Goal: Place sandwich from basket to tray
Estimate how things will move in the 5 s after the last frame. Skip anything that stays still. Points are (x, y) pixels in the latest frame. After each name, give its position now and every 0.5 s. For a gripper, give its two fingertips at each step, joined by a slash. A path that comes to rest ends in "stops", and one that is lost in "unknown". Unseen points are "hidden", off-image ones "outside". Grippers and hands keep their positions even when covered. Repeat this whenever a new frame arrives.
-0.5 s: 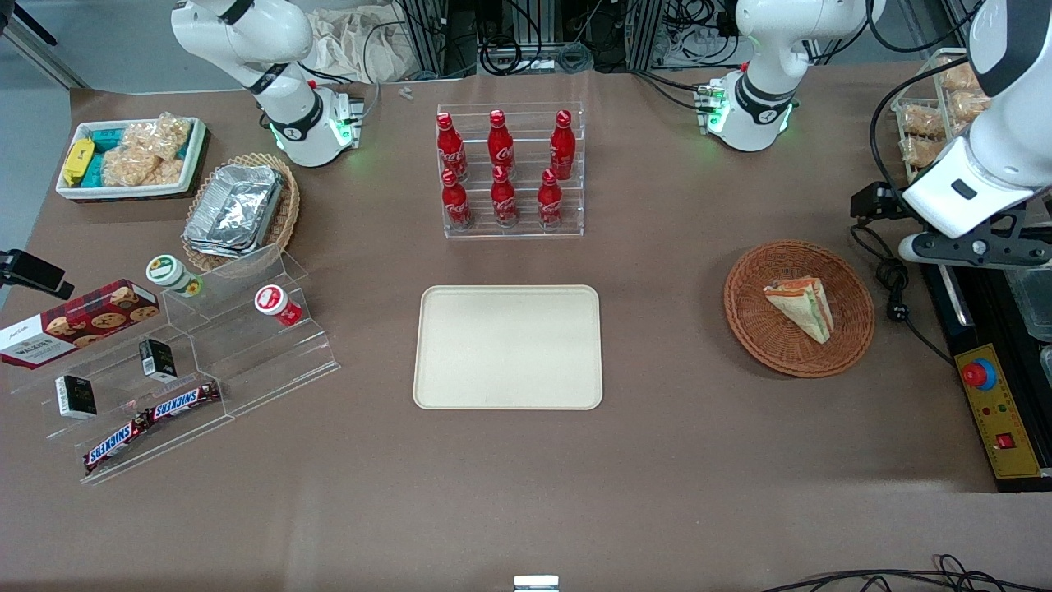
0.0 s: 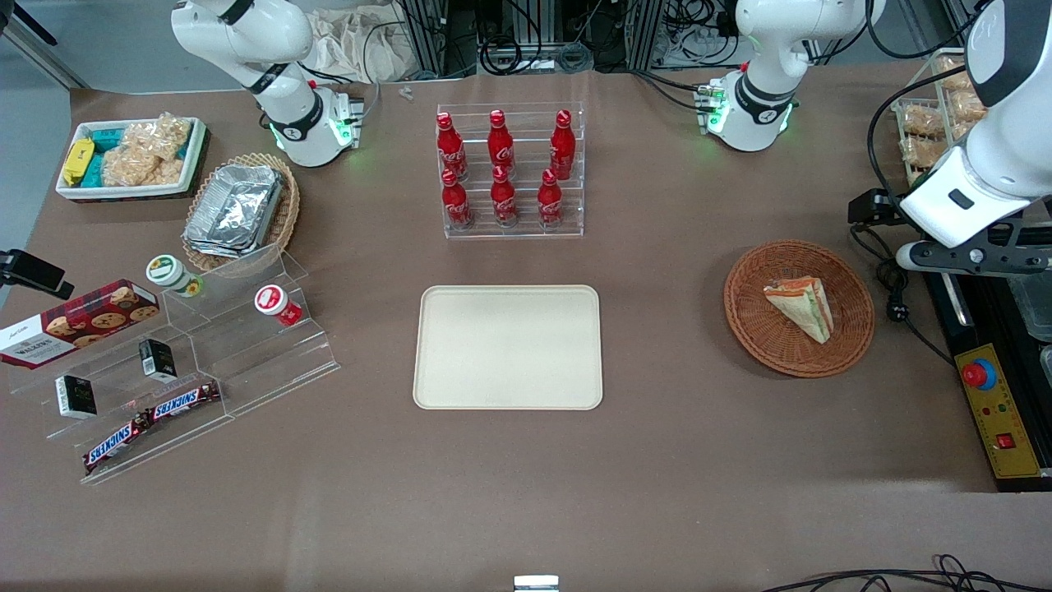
wrapped triangular sandwich: (802, 306) (802, 306) (802, 306) (802, 306) (802, 306) (802, 306) (802, 306) (806, 299) (772, 289) (657, 283) hidden
gripper: (855, 236)/(925, 239) (836, 259)/(897, 247) (800, 300)/(842, 272) (794, 303)/(827, 270) (803, 320)/(830, 285) (811, 323)/(834, 287) (802, 321)/(822, 291) (826, 316)/(834, 304) (792, 290)/(799, 284) (621, 284)/(630, 282) (561, 310)/(569, 308)

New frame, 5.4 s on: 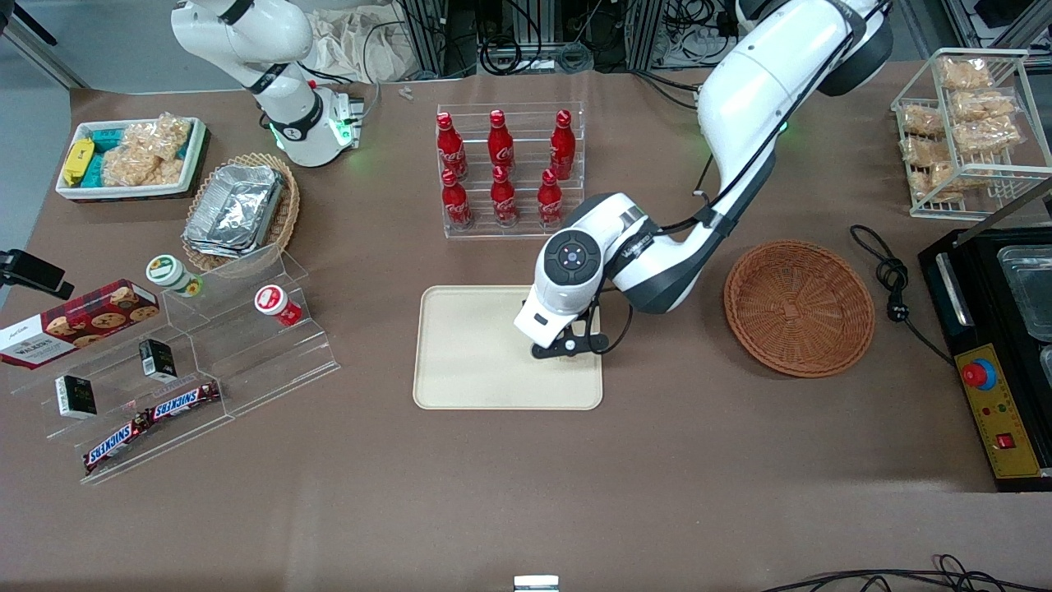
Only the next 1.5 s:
gripper: (553, 320)/(561, 319) (559, 335)/(571, 334) (552, 351)/(597, 344) (654, 332)/(712, 323)

